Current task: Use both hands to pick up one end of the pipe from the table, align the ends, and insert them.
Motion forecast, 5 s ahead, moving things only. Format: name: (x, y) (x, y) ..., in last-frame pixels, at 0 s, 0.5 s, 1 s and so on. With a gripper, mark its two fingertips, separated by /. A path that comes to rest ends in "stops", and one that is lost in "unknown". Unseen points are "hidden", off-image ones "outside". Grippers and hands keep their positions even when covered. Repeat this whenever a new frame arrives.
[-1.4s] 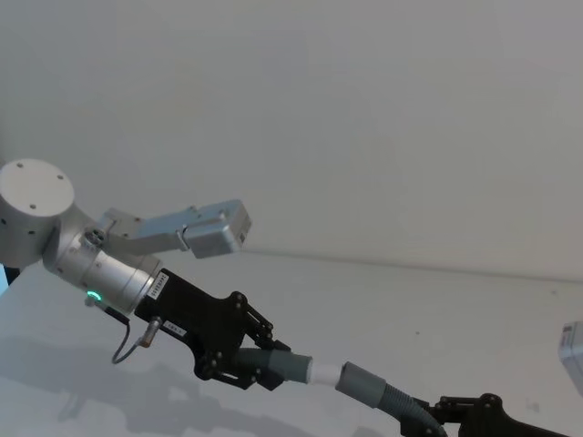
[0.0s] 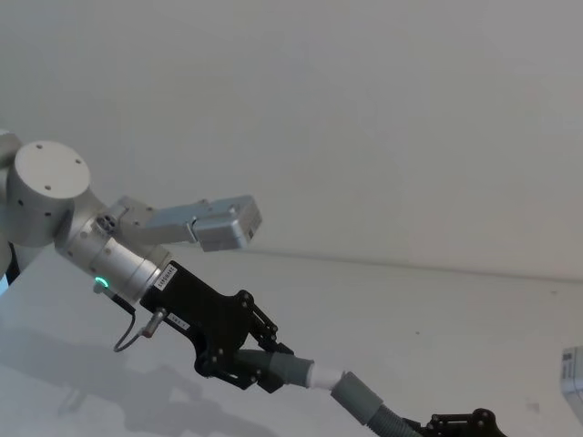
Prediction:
gray hose with white connector: (277, 365) (272, 373) (267, 373) (263, 370) (267, 367) (268, 369) (263, 367) stops
robot's left gripper: (290, 364)/(281, 385) (287, 373)/(276, 394) (283, 374)/(272, 395) (276, 370)/(266, 390) (281, 368)/(270, 387) (281, 369)/(271, 389) (276, 368)/(266, 388) (270, 366)/(260, 386) stops

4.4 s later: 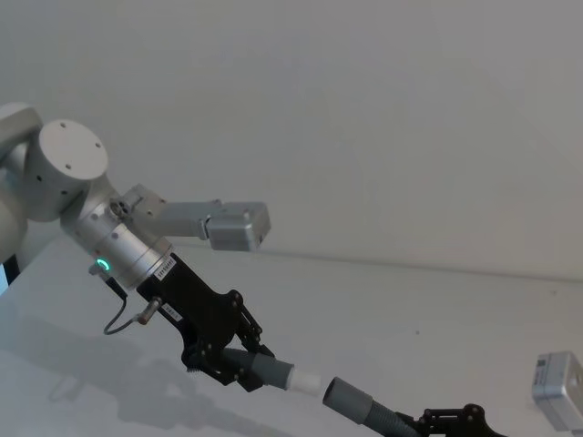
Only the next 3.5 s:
gray hose with white connector: (256, 366) (258, 365) (261, 364) (264, 363) (267, 363) (270, 362) stops
robot's left gripper: (270, 366)/(260, 385) (271, 364)/(261, 384) (274, 364)/(264, 383) (278, 364)/(268, 384) (282, 364)/(272, 384) stops

